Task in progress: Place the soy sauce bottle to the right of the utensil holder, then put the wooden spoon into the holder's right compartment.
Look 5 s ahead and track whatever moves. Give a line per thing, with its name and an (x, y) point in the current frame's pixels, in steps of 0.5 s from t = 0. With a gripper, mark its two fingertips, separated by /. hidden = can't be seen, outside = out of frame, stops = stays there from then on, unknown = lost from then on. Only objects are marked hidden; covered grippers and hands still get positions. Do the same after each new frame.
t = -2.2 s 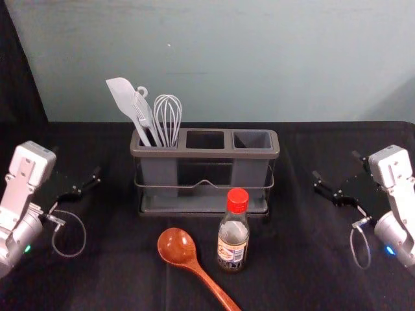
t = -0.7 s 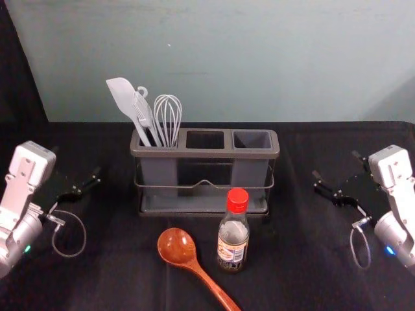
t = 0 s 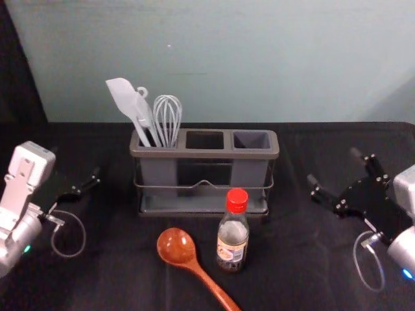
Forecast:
red-capped soy sauce bottle: (233, 232) (233, 232) (231, 232) (230, 232) (229, 232) (232, 232) (235, 230) (247, 231) (284, 234) (321, 218) (319, 190)
robot's right gripper: (310, 178)/(350, 152) (273, 214)/(305, 177) (235, 226)/(261, 188) (214, 214)/(239, 178) (208, 209)/(233, 175) (206, 210)/(231, 177) (211, 202)/(226, 183) (216, 202)/(226, 188) (266, 206)/(278, 193) (310, 185)/(323, 176) (309, 153)/(322, 145)

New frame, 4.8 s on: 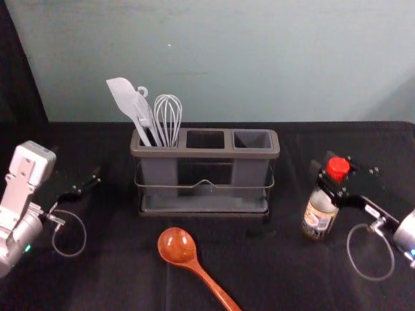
red-capped soy sauce bottle: (325, 200) (311, 176) (307, 162) (305, 161) (301, 165) stops
robot's right gripper: (312, 163)/(325, 156) (300, 140)/(312, 133) (295, 126)/(308, 119) (292, 126)/(304, 120) (287, 133)/(299, 126) (284, 134)/(302, 124) (279, 138)/(309, 122) (282, 131)/(314, 112) (293, 121)/(330, 99) (285, 140)/(321, 111) (228, 183)/(257, 144)

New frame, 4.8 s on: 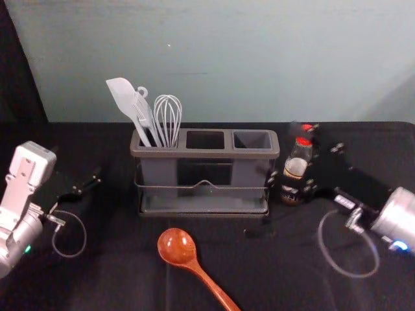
robot's right gripper: (255, 165)/(286, 128) (190, 214)/(219, 179) (171, 254)/(201, 225) (171, 261)/(200, 232) (164, 261)/(192, 230) (162, 263)/(190, 231) (162, 264)/(189, 232) (161, 265)/(187, 233) (159, 267)/(186, 234) (160, 268)/(186, 235) (162, 265)/(184, 237)

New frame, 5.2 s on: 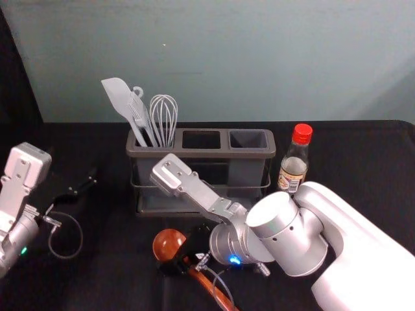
wooden spoon: (191, 268) (189, 244) (186, 205) (220, 148) (238, 89) (236, 70) (234, 73) (238, 83) (247, 95) (255, 107) (254, 121)
robot's right gripper: (162, 265)/(184, 237) (155, 237)/(179, 209) (151, 193)/(179, 156) (187, 129)/(223, 94) (208, 64)/(246, 34) (208, 43)/(243, 17) (206, 48)/(239, 25) (209, 62)/(242, 39) (227, 68)/(262, 45) (238, 83)/(273, 60) (234, 105)/(267, 84)

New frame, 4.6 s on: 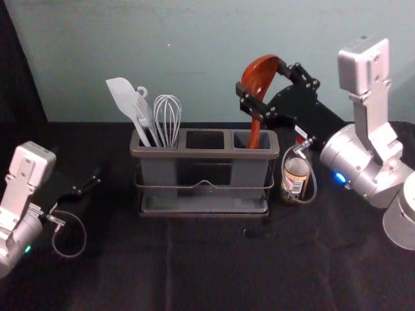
wooden spoon: (257, 109) (254, 123) (250, 138) (250, 141) (241, 139) stops
robot's right gripper: (239, 86)/(274, 63) (233, 109)/(266, 88) (231, 117)/(263, 97) (232, 120)/(264, 100) (229, 121)/(267, 97) (235, 114)/(276, 90) (258, 126)/(304, 100) (273, 174)/(320, 151) (279, 207)/(322, 189) stops

